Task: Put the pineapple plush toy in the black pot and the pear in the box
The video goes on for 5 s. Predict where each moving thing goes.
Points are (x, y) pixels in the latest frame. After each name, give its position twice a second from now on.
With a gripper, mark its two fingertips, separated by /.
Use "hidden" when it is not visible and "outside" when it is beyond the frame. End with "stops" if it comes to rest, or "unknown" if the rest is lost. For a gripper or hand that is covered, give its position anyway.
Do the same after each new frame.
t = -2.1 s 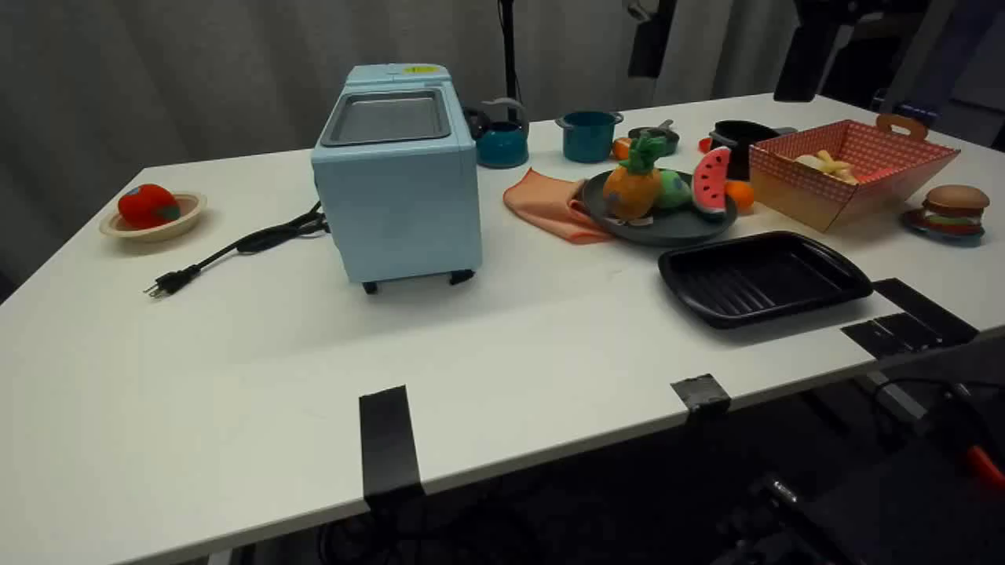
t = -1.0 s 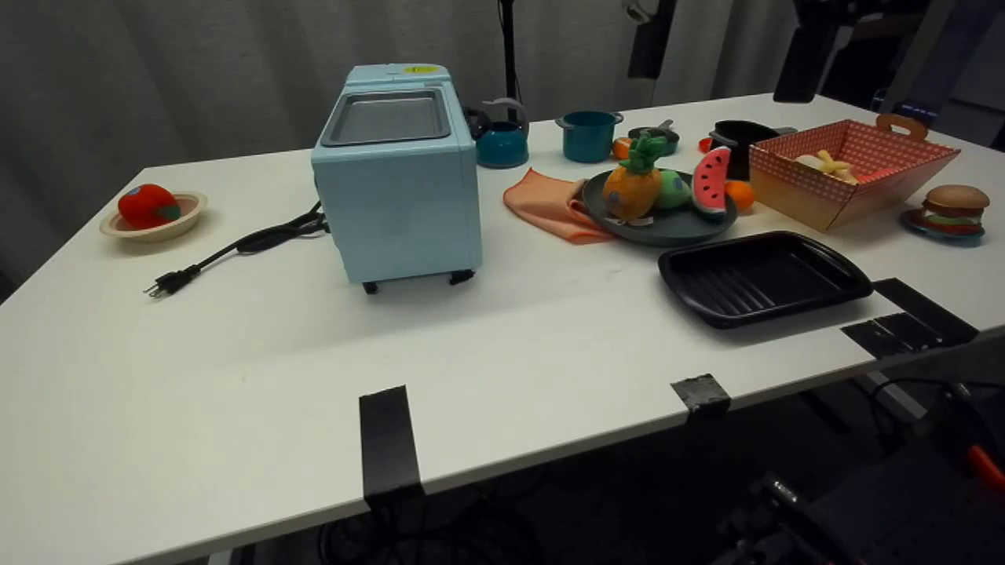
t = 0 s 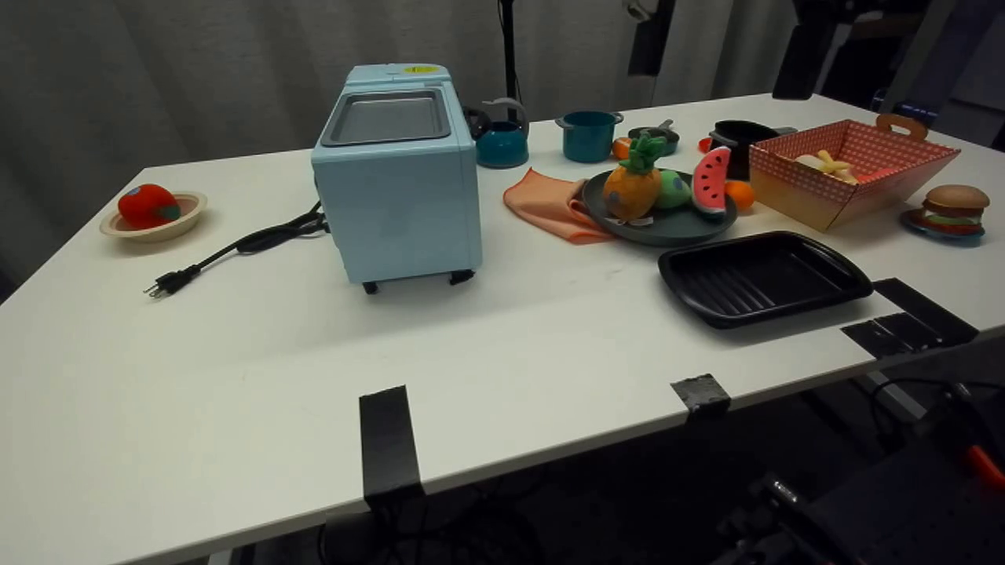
pineapple plush toy: (634, 180) (634, 180) (634, 180) (634, 180) (634, 180) (634, 180) (634, 180) (634, 178) (633, 176) (647, 121) (662, 67)
gripper: (786, 99)/(649, 77) (782, 17)/outside (737, 5)/outside (691, 50)/(618, 47) (679, 88)/(616, 92) (675, 123)/(619, 132) (666, 155)/(613, 165) (657, 171)/(625, 177) (638, 164)/(634, 165) (621, 113)/(617, 114) (631, 31)/(626, 31)

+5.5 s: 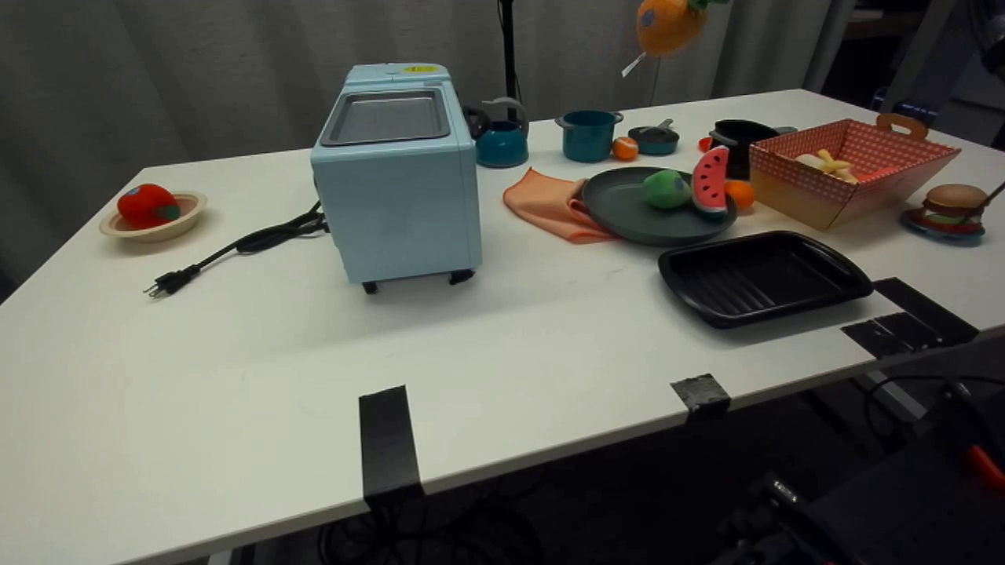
pineapple plush toy: (675, 16) (759, 2) (761, 15) (757, 30) (768, 56) (776, 95) (766, 116) (750, 128) stops
gripper: outside outside outside (770, 5)/(766, 4) (778, 45)/(774, 44) (793, 65)/(787, 64) (804, 67)/(765, 63) (794, 38)/(737, 32) (773, 2)/outside (768, 9)/(707, 1) (770, 15)/(708, 6)

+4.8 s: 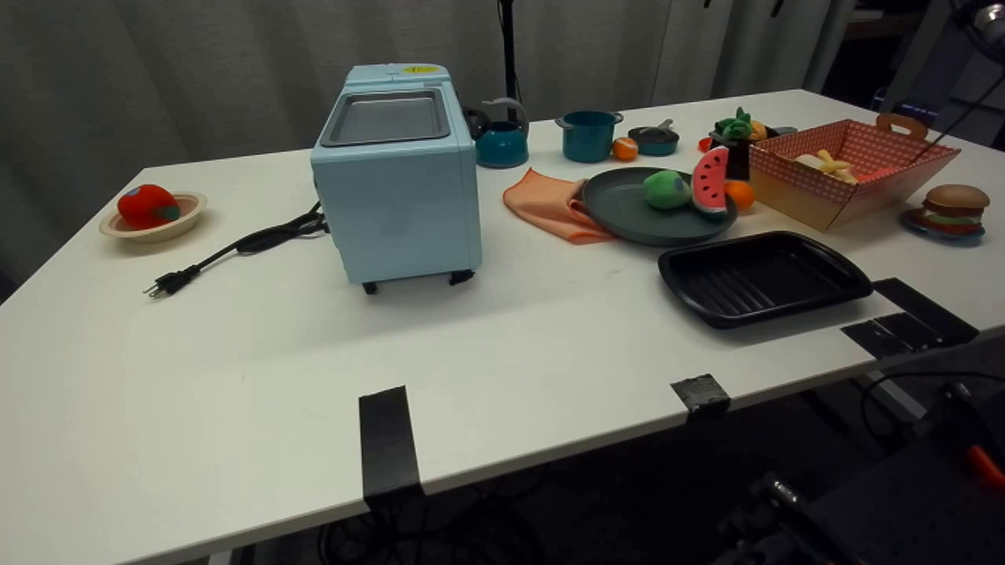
green plush pear: (667, 190) (667, 190) (667, 190) (667, 190) (667, 190) (670, 190) (673, 190) (672, 176) (680, 131) (721, 83) (776, 79)
gripper: (770, 15)/(708, 7) (765, 20)/(703, 15) (729, 65)/(672, 64) (708, 112)/(655, 114) (703, 153)/(652, 159) (692, 175)/(641, 183) (694, 191)/(649, 201) (682, 191)/(664, 195) (683, 146)/(671, 148) (727, 94)/(714, 96) (787, 88)/(773, 90)

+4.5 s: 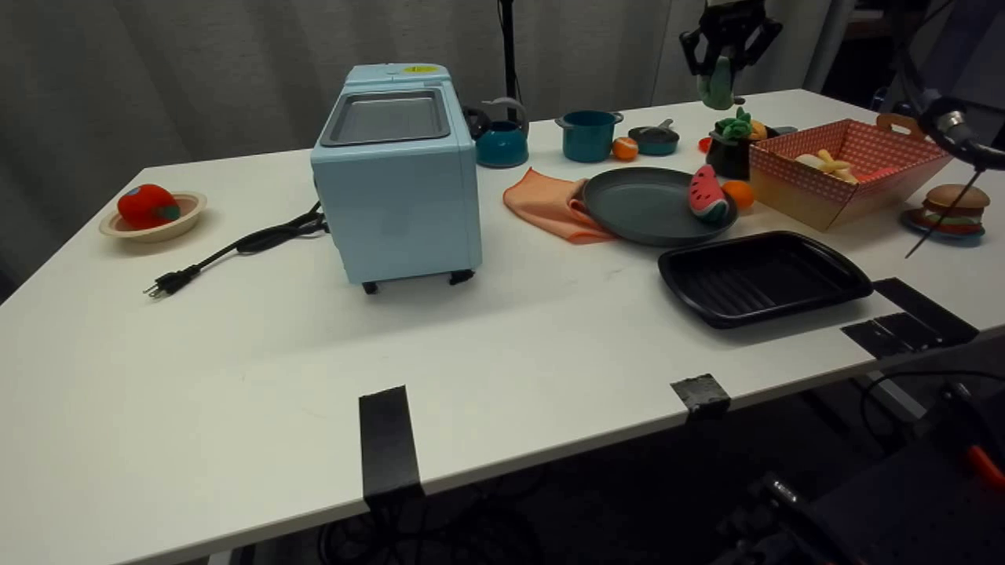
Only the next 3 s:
green plush pear: (718, 83) (774, 77) (812, 105) (803, 136) (801, 168) stops
gripper: (723, 96)/(710, 98) (783, 87)/(769, 89) (820, 117)/(805, 118) (835, 129)/(799, 131) (851, 111)/(786, 115) (854, 84)/(789, 86) (861, 70)/(795, 69)

